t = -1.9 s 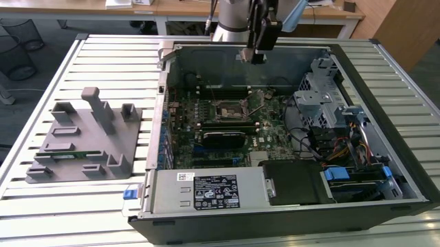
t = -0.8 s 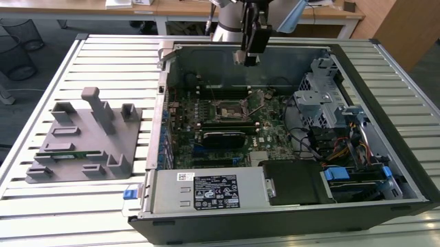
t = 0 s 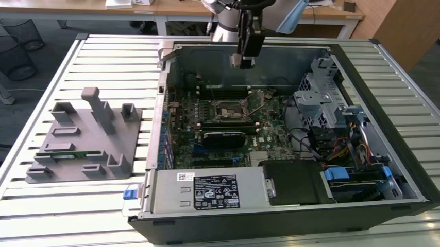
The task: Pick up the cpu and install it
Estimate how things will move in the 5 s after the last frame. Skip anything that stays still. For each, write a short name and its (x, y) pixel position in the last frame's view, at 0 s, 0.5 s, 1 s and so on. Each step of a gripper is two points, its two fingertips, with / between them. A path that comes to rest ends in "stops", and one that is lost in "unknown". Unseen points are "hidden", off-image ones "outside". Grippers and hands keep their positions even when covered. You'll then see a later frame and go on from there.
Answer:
silver square CPU: (241, 61) (240, 63) (239, 66) (239, 68) (238, 70) (237, 73) (236, 76) (236, 78) (236, 79) stops
gripper: (243, 77)/(240, 64) (240, 78)/(237, 65) (240, 80)/(237, 68) (240, 83)/(236, 71) (239, 86)/(236, 73) (239, 88)/(236, 76) (239, 91)/(235, 79) (238, 93)/(235, 81) stops

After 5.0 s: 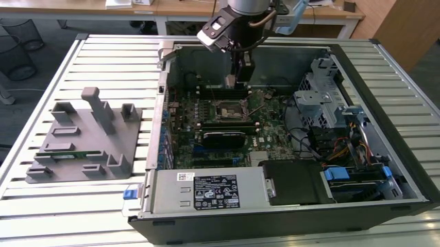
silver square CPU: (235, 82) (235, 84) (234, 87) (234, 89) (233, 91) (232, 93) (232, 95) (231, 97) (231, 99) (231, 101) (230, 104)
gripper: (237, 96)/(235, 83) (237, 98)/(234, 85) (237, 100)/(234, 88) (236, 103)/(234, 91) (236, 105)/(233, 93) (235, 108)/(233, 96) (234, 109)/(231, 97) (234, 111)/(231, 99) (233, 113)/(231, 101) (233, 115)/(230, 103) (233, 117)/(230, 105)

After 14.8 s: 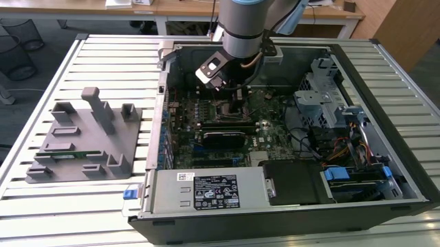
gripper: (233, 118)/(232, 109) (233, 115)/(232, 111) (233, 112)/(233, 112) (233, 111)/(233, 111) (233, 110)/(233, 110) (233, 109)/(233, 109) (233, 108)/(233, 108) (233, 107)/(233, 107) (234, 103)/(234, 103) stops

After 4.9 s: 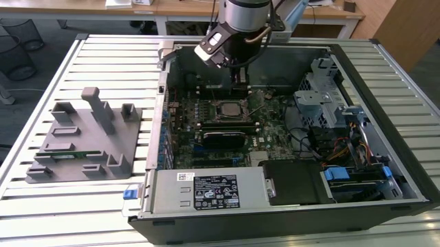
gripper: (234, 101)/(234, 101) (238, 103)/(238, 103) (247, 103)/(247, 103) (256, 103)/(256, 102) (261, 101)/(261, 101) (265, 100)/(265, 99) (270, 99)/(270, 99) (270, 101)/(270, 101) (269, 103)/(269, 103) (267, 103)/(267, 103) (261, 103)/(261, 103)

